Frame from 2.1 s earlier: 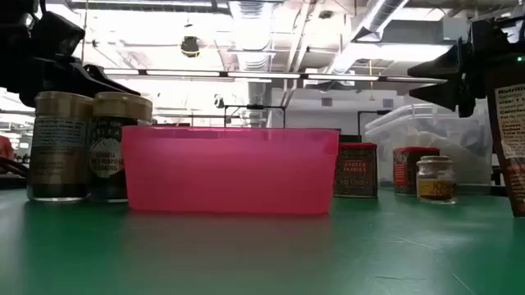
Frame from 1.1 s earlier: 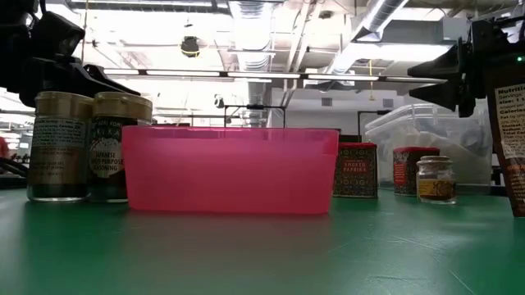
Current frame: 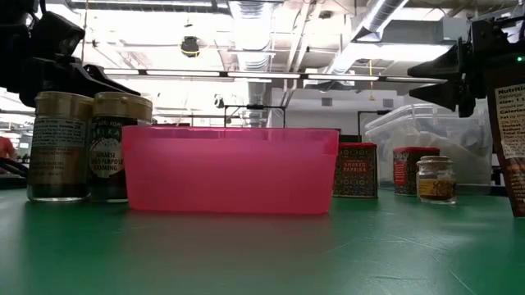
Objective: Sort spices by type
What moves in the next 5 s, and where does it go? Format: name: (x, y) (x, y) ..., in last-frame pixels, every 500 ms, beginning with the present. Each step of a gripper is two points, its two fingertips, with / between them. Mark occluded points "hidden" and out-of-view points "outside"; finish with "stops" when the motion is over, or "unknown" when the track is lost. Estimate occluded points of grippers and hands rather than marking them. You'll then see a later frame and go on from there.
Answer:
smoked paprika tin with red lid: (354, 170) (354, 170) (354, 170) (354, 170) (354, 170) (354, 170) (354, 170) (354, 170) (354, 170) (351, 163) (329, 124)
robot's left gripper: (137, 102)/(131, 106) (137, 102)/(131, 106) (137, 102)/(131, 106) (137, 101)/(131, 90) (137, 98)/(132, 82) (143, 58)/(140, 43) (157, 46)/(163, 36) (162, 39)/(169, 30) (161, 43)/(168, 35) (162, 46)/(167, 38) (158, 49)/(163, 41)
robot's right gripper: (407, 75)/(409, 95) (407, 75)/(409, 95) (407, 75)/(409, 94) (409, 57)/(410, 80) (412, 54)/(405, 79) (379, 84)/(379, 92) (342, 111)/(339, 110) (346, 143)/(341, 141) (364, 161)/(359, 157) (369, 161)/(364, 158) (339, 109)/(336, 110)

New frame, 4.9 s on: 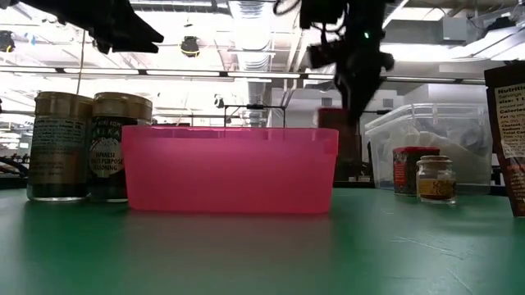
smoked paprika tin with red lid: (340, 135) (286, 79) hidden hidden hidden hidden hidden hidden (253, 92) (256, 87) (260, 78)
robot's left gripper: (159, 49)/(163, 40) (158, 49)/(162, 41) (158, 50)/(162, 42) (162, 57)/(166, 51) (163, 57)/(167, 51) (162, 59)/(166, 53) (161, 60)/(166, 54) (163, 59)/(168, 52) (190, 53)/(196, 41) (227, 69)/(238, 54) (253, 76)/(275, 55)
robot's right gripper: (347, 122)/(343, 122) (302, 72)/(300, 76) (281, 89)/(279, 89) (243, 119)/(239, 119) (221, 154)/(220, 150) (229, 181)/(232, 177) (230, 179)/(233, 175) (235, 128)/(237, 130) (252, 100)/(262, 98) (261, 99)/(280, 90) (262, 94)/(282, 86)

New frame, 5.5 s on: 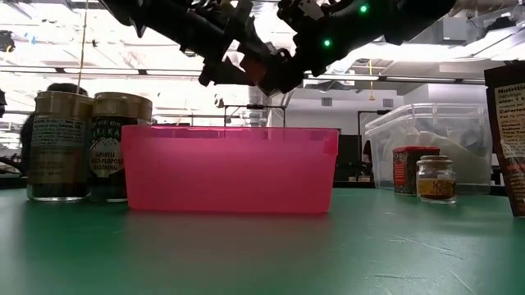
smoked paprika tin with red lid: (263, 70) (254, 77) (244, 84) (226, 96) (226, 96) (225, 96) (231, 91) (238, 91) (245, 107) (247, 120) (256, 128)
robot's left gripper: (257, 81)/(275, 63) (263, 76)/(273, 65) (253, 82)/(261, 74) (224, 101)/(220, 98) (224, 101)/(219, 98) (226, 98)/(218, 97) (233, 90)/(227, 89) (231, 92)/(229, 93) (216, 80)/(215, 77) (214, 49)/(217, 41) (219, 59)/(223, 52)
robot's right gripper: (264, 81)/(285, 70) (264, 81)/(286, 68) (256, 71)/(277, 52) (241, 71)/(252, 73) (226, 65)/(236, 73) (227, 66)/(234, 74) (228, 67)/(234, 74) (229, 69)/(234, 74) (240, 89)/(244, 93) (251, 106)/(257, 111) (262, 124)/(268, 128)

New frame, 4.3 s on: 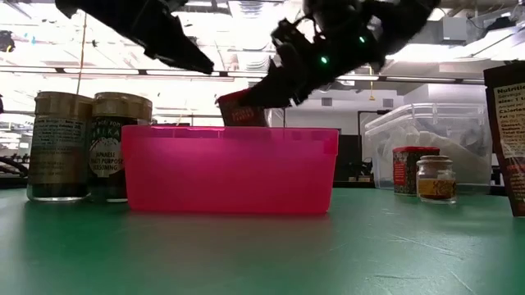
smoked paprika tin with red lid: (244, 117) (253, 125) (262, 133) (256, 122) (234, 125) hidden hidden hidden hidden hidden hidden
robot's left gripper: (213, 67)/(214, 63) (216, 51)/(219, 42) (223, 66)/(227, 60) (224, 62)/(228, 57) (224, 60)/(228, 55) (221, 63)/(225, 58) (221, 63)/(225, 57) (219, 68)/(223, 63) (217, 71)/(221, 66) (214, 77)/(216, 74) (199, 83)/(198, 79)
robot's right gripper: (242, 100)/(248, 105) (257, 121)/(263, 124) (270, 123)/(275, 127) (258, 104)/(264, 110) (235, 102)/(243, 109) (229, 124)/(238, 129) (233, 142)/(243, 147) (254, 113)/(263, 120) (382, 137)/(370, 133) (422, 156)/(393, 148) (431, 166)/(406, 160)

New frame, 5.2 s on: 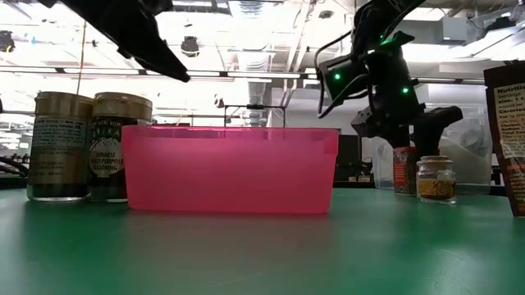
patterned spice tin with red lid: (416, 171) (371, 118) (314, 86) (287, 101) (270, 116) (280, 127) (290, 146) hidden hidden hidden hidden
robot's left gripper: (189, 76)/(186, 71) (184, 64)/(181, 57) (185, 63)/(183, 57) (182, 66)/(181, 60) (182, 66)/(181, 61) (182, 67)/(182, 60) (182, 67)/(182, 60) (182, 67)/(182, 60) (177, 78)/(177, 71) (172, 80)/(170, 72) (177, 74)/(175, 66)
robot's right gripper: (430, 168)/(409, 164) (388, 119)/(374, 116) (317, 80)/(309, 78) (297, 108)/(285, 104) (276, 119)/(269, 113) (289, 123)/(280, 119) (298, 155)/(289, 150) (293, 152)/(283, 145) (311, 132)/(302, 127) (304, 142)/(297, 132) (289, 126)/(285, 120)

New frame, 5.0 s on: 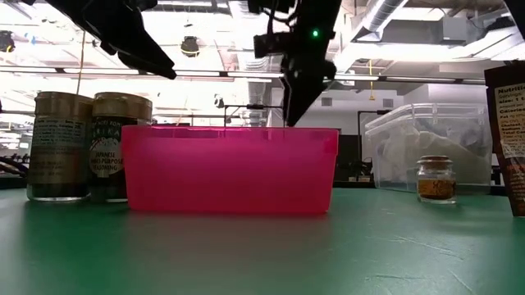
robot's left gripper: (177, 74)/(175, 66) (180, 70)/(177, 63) (172, 58)/(169, 49) (158, 45)/(157, 35) (162, 53)/(161, 45) (156, 56)/(152, 46) (157, 68)/(164, 69) (168, 115)/(173, 116) (174, 138)/(171, 136) (184, 135)/(181, 134) (179, 141)/(177, 141)
robot's right gripper: (289, 126)/(285, 120) (285, 129)/(275, 127) (278, 137)/(269, 136) (289, 154)/(279, 152) (282, 137)/(273, 137) (260, 115)/(254, 114) (285, 69)/(285, 75) (275, 49)/(277, 51) stops

